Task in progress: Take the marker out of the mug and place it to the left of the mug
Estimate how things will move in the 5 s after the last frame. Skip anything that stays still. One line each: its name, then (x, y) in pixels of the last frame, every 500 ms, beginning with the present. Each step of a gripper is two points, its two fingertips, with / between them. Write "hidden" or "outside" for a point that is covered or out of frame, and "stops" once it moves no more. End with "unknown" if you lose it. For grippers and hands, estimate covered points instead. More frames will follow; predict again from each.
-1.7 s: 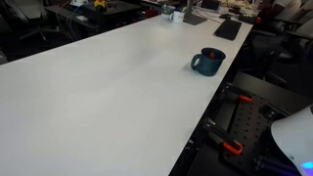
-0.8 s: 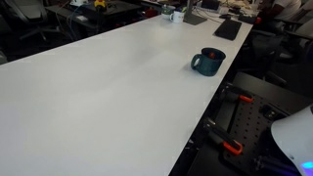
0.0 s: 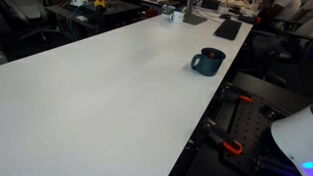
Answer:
gripper: outside outside outside outside outside outside/(198, 1) (207, 0)/(198, 9) (212, 8)/(203, 17) (216, 20)/(205, 30) (217, 27)/(207, 36) (217, 31)/(207, 41)

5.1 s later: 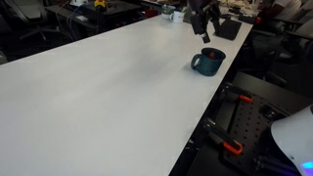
gripper: (217, 32)/(207, 42) (218, 36)/(208, 46) (219, 38)/(209, 48) (215, 40)/(206, 49) (215, 45)/(207, 53) (216, 51)/(209, 58) (215, 56)/(213, 58) (216, 55)/(213, 58) (216, 47)/(208, 54) (216, 44)/(208, 50) (216, 45)/(210, 51)

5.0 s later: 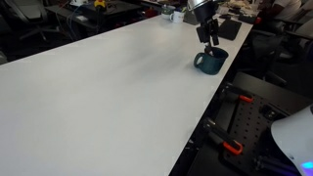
gripper: (216, 45)/(210, 51) (215, 51)/(214, 52) (215, 52)/(214, 53) (215, 47)/(210, 52) (214, 45)/(207, 51) (212, 45)/(206, 52) (209, 46)/(205, 50) (209, 46)/(205, 50) (215, 39)/(208, 45) (217, 37)/(209, 43) (218, 39)/(210, 44)

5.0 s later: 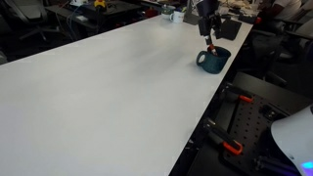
white marker with red cap: (216, 55) (216, 55) (216, 55) (216, 55) (216, 55) (216, 55) (217, 55) (216, 53) (209, 50) (201, 46) (194, 39)
dark teal mug: (214, 60) (214, 60) (214, 60) (214, 60) (214, 60) (214, 60) (214, 60) (214, 59) (209, 57) (203, 56) (199, 55)
gripper: (218, 39)/(210, 44) (219, 42)/(211, 47) (220, 43)/(212, 48) (220, 43)/(212, 48) (220, 44)/(213, 48) (218, 47)/(215, 48) (217, 47)/(215, 48) (216, 46)/(214, 47) (209, 43)/(208, 44) (200, 38)/(198, 39) (194, 30)/(193, 32)

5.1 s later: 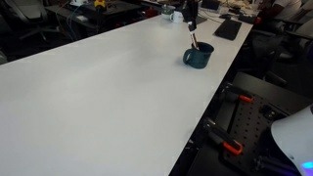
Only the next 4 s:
white marker with red cap: (194, 38) (190, 32) (183, 25) (176, 27) (175, 36) (173, 45) (171, 53) (173, 57) (175, 61)
gripper: (194, 29)/(192, 30) (190, 20)/(189, 22) (183, 13)/(182, 14) (175, 14)/(174, 15) (170, 20)/(170, 21) (169, 35)/(169, 35) (170, 43)/(170, 44) (172, 49)/(172, 50) (173, 52)/(172, 54)

